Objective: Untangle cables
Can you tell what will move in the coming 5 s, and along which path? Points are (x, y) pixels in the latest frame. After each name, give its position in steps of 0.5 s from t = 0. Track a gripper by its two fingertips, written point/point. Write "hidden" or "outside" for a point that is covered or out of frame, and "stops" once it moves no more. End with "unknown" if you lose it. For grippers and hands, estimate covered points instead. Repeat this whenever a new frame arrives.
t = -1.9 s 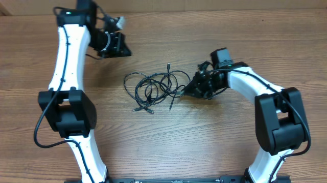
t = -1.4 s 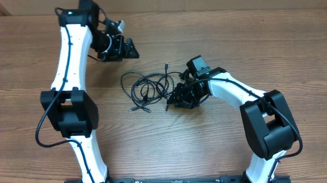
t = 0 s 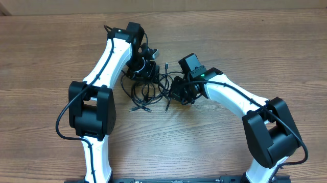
black cable: (150, 91) (149, 92) (149, 93) (150, 94) (152, 94) (153, 95) (153, 94) (154, 91) (155, 87) (155, 84) (155, 81)
black cable: (157, 87) (157, 87) (158, 87) (159, 87) (161, 87) (161, 87) (161, 86) (161, 81) (160, 77) (160, 73) (159, 69)
robot's left gripper: (146, 81)/(158, 82) (150, 82)/(150, 82) (150, 87)/(150, 87) (153, 86)/(153, 86) (155, 81)/(155, 81) (156, 61)/(156, 61) (134, 52)/(149, 51) (149, 65)/(164, 67) (159, 82)/(160, 82) (153, 86)/(153, 86) (137, 81)/(137, 81)
robot's right gripper: (171, 96)/(171, 96) (172, 98)/(172, 98) (164, 81)/(175, 86) (175, 77)/(187, 84) (177, 79)/(188, 87) (176, 85)/(176, 85) (172, 85)/(172, 85) (168, 75)/(168, 75) (170, 72)/(170, 72) (175, 64)/(175, 64) (213, 15)/(213, 15)

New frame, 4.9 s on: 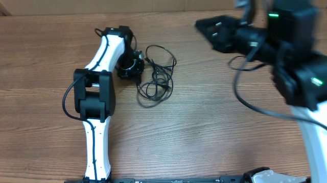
black cable: (156, 81) (153, 81) (151, 80) (151, 80) (151, 80) (151, 80) (155, 78) (156, 76) stops
black cable: (159, 70) (159, 66) (159, 65) (159, 65) (159, 65) (159, 65) (163, 64) stops
robot's left gripper: (140, 82)/(140, 82) (130, 80)/(130, 80) (133, 80)/(133, 80) (139, 80)/(139, 80) (141, 80)/(141, 80) (142, 80)/(142, 80) (139, 76)/(157, 75) (137, 70)/(155, 70) stops
robot's right gripper: (201, 24)/(201, 24) (219, 19)/(230, 23) (196, 29)/(214, 43) (190, 32)/(207, 49) (184, 36)/(202, 53) (191, 42)/(210, 58) stops

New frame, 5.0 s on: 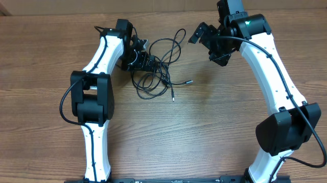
robot's left gripper: (137, 70)/(155, 70) (137, 70)/(155, 70) (137, 71)/(155, 70) (137, 71)/(155, 71) (141, 75)/(149, 74) (144, 78)/(144, 78) (144, 74)/(144, 74) (148, 75)/(159, 76) (155, 77)/(155, 77) (153, 78)/(153, 78) (154, 75)/(154, 75)
robot's right gripper: (191, 42)/(211, 58) (191, 42)/(211, 58) (191, 42)/(211, 58) (191, 42)/(211, 58) (190, 34)/(209, 50) (191, 40)/(210, 55) (204, 51)/(219, 62) (189, 69)/(203, 78) (176, 77)/(188, 83) (168, 78)/(180, 81) (168, 75)/(183, 79)

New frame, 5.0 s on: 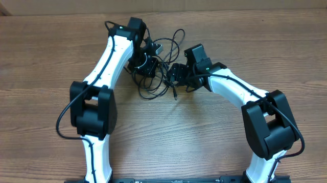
black cable: (157, 75) (160, 74) (163, 73) (161, 64) (166, 71) (170, 69) stops
black cable: (165, 62) (170, 63) (173, 67) (172, 69) (181, 68) (185, 67) stops
robot's left gripper: (154, 75)/(154, 75) (160, 73)/(160, 73) (161, 72)/(161, 72) (139, 49)/(139, 49) (114, 30)/(114, 30) (125, 37)/(128, 37) (143, 55)/(157, 56) (158, 74)/(167, 76) (161, 75)/(169, 77) (161, 74)/(168, 76) (161, 73)/(167, 74)
robot's right gripper: (168, 75)/(183, 79) (165, 77)/(179, 82) (174, 84)/(177, 85) (177, 86)/(177, 86) (191, 85)/(191, 85) (195, 86)/(196, 86) stops

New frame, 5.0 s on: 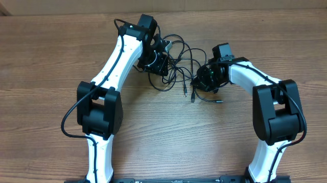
black cable: (170, 69) (169, 69) (169, 68) (169, 68) (166, 68) (166, 74) (163, 73) stops
black cable: (185, 67) (185, 67) (185, 67) (185, 67) (185, 69) (185, 73) (183, 74) (183, 74) (183, 74) (182, 74) (180, 75)
robot's left gripper: (161, 73)/(167, 74) (161, 73)/(167, 74) (162, 76)/(162, 76) (162, 75)/(162, 75) (163, 70)/(163, 70) (166, 63)/(166, 63) (157, 60)/(157, 60) stops
robot's right gripper: (193, 85)/(196, 87) (193, 85)/(196, 87) (193, 85)/(196, 87) (190, 85)/(198, 91) (191, 84)/(207, 95) (199, 87)/(217, 99) (195, 73)/(212, 83) (178, 78)/(190, 82) (166, 78)/(183, 81) (169, 80)/(180, 82) (170, 84)/(179, 86)

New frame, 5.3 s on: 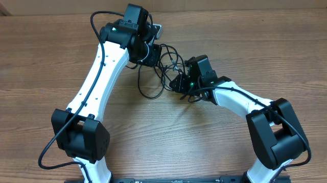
black cable: (162, 73) (162, 73) (161, 72) (159, 66) (150, 56) (139, 53) (136, 53) (142, 57) (149, 63) (157, 78) (167, 84)
black cable: (179, 76) (178, 76) (176, 76) (176, 76) (173, 75) (178, 73) (193, 73) (213, 75) (221, 72) (223, 72) (224, 72)
robot's left gripper: (157, 60)/(157, 60) (157, 60)/(157, 60) (156, 61)/(156, 61) (148, 38)/(148, 38) (116, 17)/(117, 17) (63, 5)/(63, 5) (33, 7)/(33, 7) (19, 11)/(19, 10) (26, 23)/(26, 23) (78, 53)/(78, 53) (92, 76)/(108, 69)
robot's right gripper: (172, 85)/(177, 86) (168, 86)/(172, 87) (169, 88)/(169, 88) (172, 87)/(172, 87) (175, 86)/(175, 86) (180, 83)/(180, 83) (201, 80)/(201, 80) (223, 84)/(223, 84) (231, 85)/(231, 85) (232, 87)/(232, 87) (233, 87)/(233, 87)

